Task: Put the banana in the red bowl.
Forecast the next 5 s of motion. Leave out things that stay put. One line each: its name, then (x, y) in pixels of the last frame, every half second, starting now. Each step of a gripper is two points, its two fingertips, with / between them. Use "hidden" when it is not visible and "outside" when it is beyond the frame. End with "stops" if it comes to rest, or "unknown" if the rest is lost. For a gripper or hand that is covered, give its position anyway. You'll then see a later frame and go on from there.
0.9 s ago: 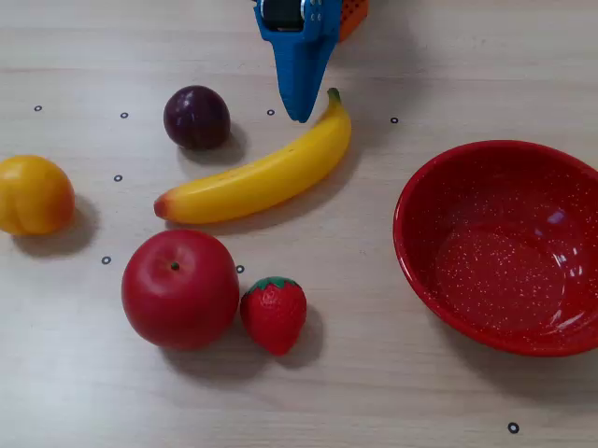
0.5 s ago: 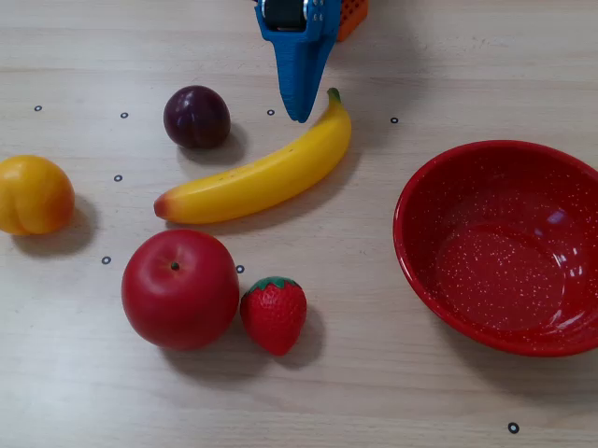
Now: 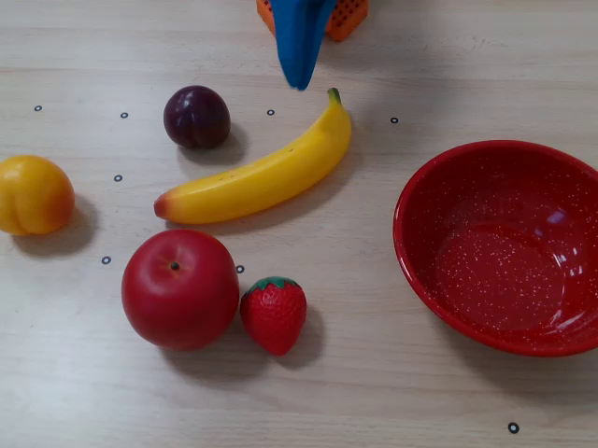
yellow banana: (265, 176) (265, 176) (265, 176) (265, 176) (265, 176) (270, 167) (253, 140) (437, 103) (500, 176) (522, 220) (527, 224)
blue robot gripper: (302, 89)/(293, 86) (279, 50)/(278, 23) (279, 110)/(242, 55) (292, 187)/(250, 125) (294, 227)/(257, 155) (288, 208)/(261, 158) (273, 182)/(250, 124) (492, 138)/(429, 79) (549, 205)/(487, 155) (535, 266)/(460, 217) (474, 212)/(415, 175)

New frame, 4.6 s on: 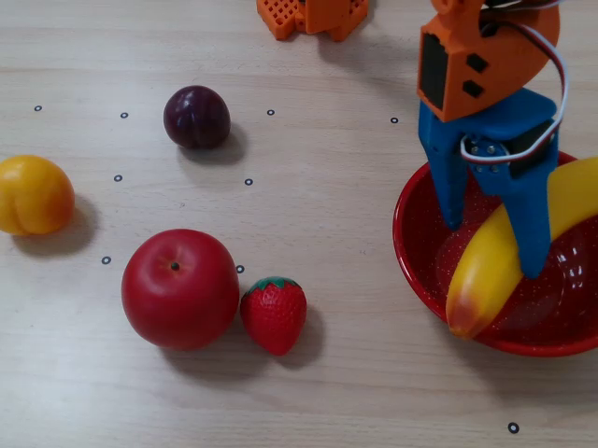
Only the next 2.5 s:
blue robot gripper: (532, 276)/(453, 228) (459, 196)/(406, 162) (387, 116)/(358, 96) (315, 36)/(310, 30) (307, 108)/(299, 104) (306, 122)/(297, 119)

